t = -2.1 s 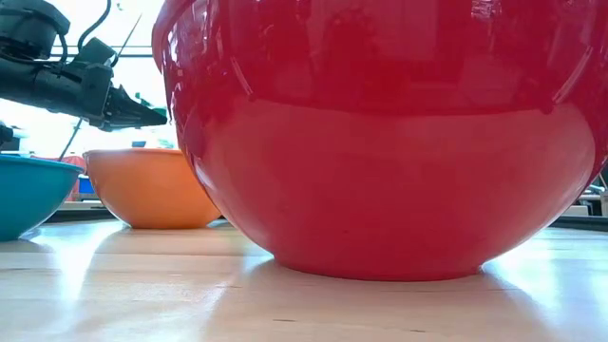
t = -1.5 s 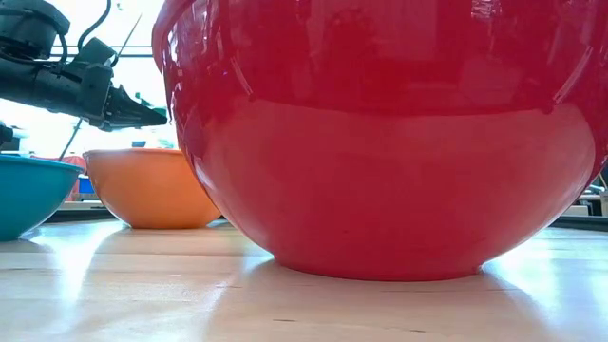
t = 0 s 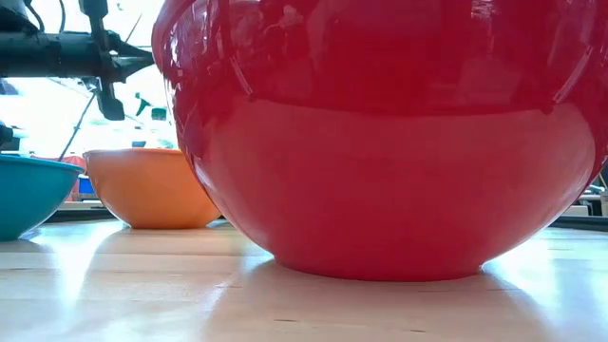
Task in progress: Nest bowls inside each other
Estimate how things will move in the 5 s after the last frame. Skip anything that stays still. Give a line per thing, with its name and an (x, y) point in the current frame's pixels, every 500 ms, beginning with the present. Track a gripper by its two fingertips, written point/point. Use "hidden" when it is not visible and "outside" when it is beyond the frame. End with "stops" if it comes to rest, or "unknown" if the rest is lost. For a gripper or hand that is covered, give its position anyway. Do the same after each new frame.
large red bowl: (383, 129) (383, 129) (383, 129) (383, 129) (383, 129) (383, 129) (383, 129) (383, 129) (388, 129) (393, 129) (399, 130)
orange bowl: (163, 187) (163, 187) (163, 187) (163, 187) (163, 187) (163, 187) (178, 181) (196, 172) hidden hidden hidden
robot's left gripper: (161, 56)/(161, 54) (152, 36)/(152, 34) (177, 34)/(177, 32) (174, 44)/(176, 26) (176, 68)/(180, 44) (177, 75)/(182, 54) (178, 75)/(183, 53) (178, 72)/(184, 50) (187, 51)/(190, 28) (191, 43)/(192, 21) (201, 64)/(205, 44)
robot's right gripper: (465, 132)/(464, 131) (456, 37)/(456, 46) (359, 16)/(359, 29) (290, 6)/(289, 20) (254, 106)/(261, 116) (234, 146)/(255, 165) (234, 181)/(249, 193) (250, 184)/(250, 184) (259, 118)/(260, 119) (313, 61)/(313, 62) (341, 99)/(341, 100)

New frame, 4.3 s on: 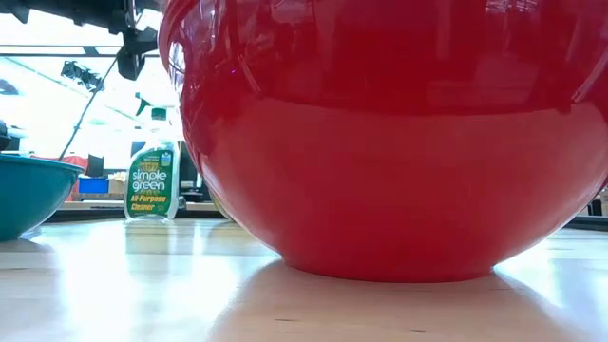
large red bowl: (393, 129) (393, 129) (409, 130) stops
robot's left gripper: (190, 41)/(192, 18) (196, 54)/(199, 33) (204, 68)/(208, 48) (195, 105)/(204, 87) (210, 148)/(224, 132) (208, 183)/(232, 164) (222, 199)/(236, 187) (240, 187)/(242, 186) (284, 109)/(285, 107) (316, 85)/(317, 82) (339, 79)/(340, 77)
robot's right gripper: (272, 55)/(272, 56) (337, 89)/(337, 90) (352, 102)/(349, 109) (358, 68)/(355, 82) (364, 70)/(367, 78) (373, 78)/(375, 87) (379, 104)/(380, 112) (379, 107)/(382, 116) (398, 116)/(406, 122) (408, 125)/(417, 129) (409, 121)/(417, 126)

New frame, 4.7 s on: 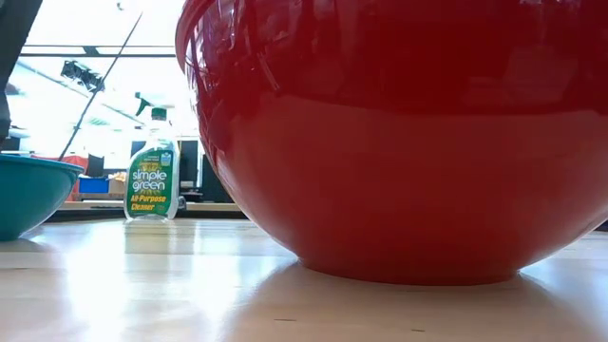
teal bowl: (15, 196) (15, 196) (15, 196) (15, 196) (15, 196) (15, 196) (15, 196) (13, 196) (118, 169) hidden hidden
robot's left gripper: (325, 90)/(326, 88) (341, 72)/(343, 65) (338, 77)/(346, 51) (342, 86)/(344, 77) (333, 112)/(333, 107) (190, 105)/(170, 95) (73, 166)/(39, 159) (47, 190)/(31, 188) (128, 157)/(128, 156) (231, 71)/(232, 70) (336, 68)/(336, 67)
robot's right gripper: (409, 123)/(418, 127) (408, 121)/(416, 125) (403, 118)/(411, 123) (401, 116)/(409, 122) (398, 115)/(406, 120) (398, 114)/(406, 120) (391, 109)/(399, 115) (386, 104)/(394, 111) (386, 104)/(394, 111) (386, 104)/(393, 110) (389, 108)/(396, 115)

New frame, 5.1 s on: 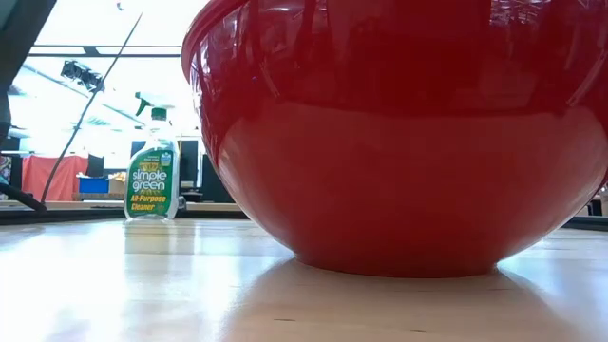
robot's left gripper: (341, 78)/(342, 76) (346, 90)/(355, 61) (289, 104)/(287, 86) (324, 117)/(325, 106) (319, 93)/(317, 84) (103, 58)/(52, 16) outside outside outside (233, 17)/(233, 17) (344, 74)/(345, 70)
robot's right gripper: (389, 108)/(396, 114) (387, 104)/(392, 111) (387, 102)/(392, 110) (386, 102)/(391, 109) (385, 101)/(391, 109) stops

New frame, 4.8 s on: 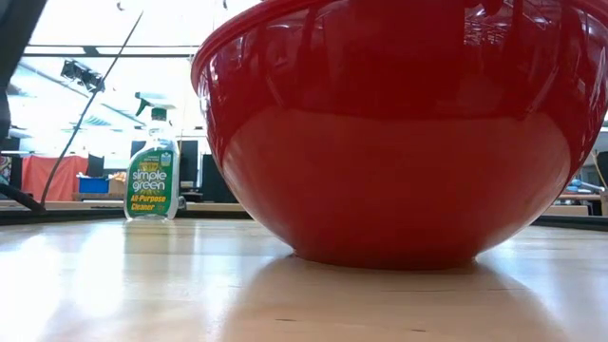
robot's left gripper: (332, 62)/(332, 62) (347, 110)/(349, 99) (329, 96)/(333, 72) (282, 66)/(279, 54) (225, 66)/(224, 54) (174, 81)/(172, 64) (156, 101)/(155, 83) (159, 113)/(161, 97) (157, 120)/(161, 108) stops
robot's right gripper: (381, 100)/(387, 107) (380, 98)/(386, 106) (381, 97)/(385, 105) (397, 56)/(402, 66) (427, 4)/(430, 17) (430, 26)/(431, 43) (447, 78)/(449, 94) (448, 98)/(451, 115) (449, 114)/(453, 124) (450, 82)/(453, 90) (469, 29)/(467, 45)

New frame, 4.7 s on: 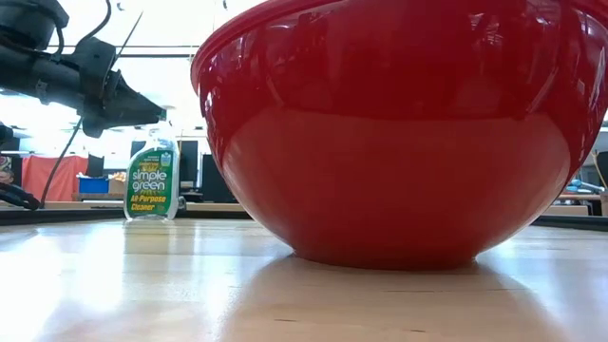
robot's right gripper: (462, 42)/(462, 57) (482, 15)/(478, 32) (475, 38)/(475, 51) stops

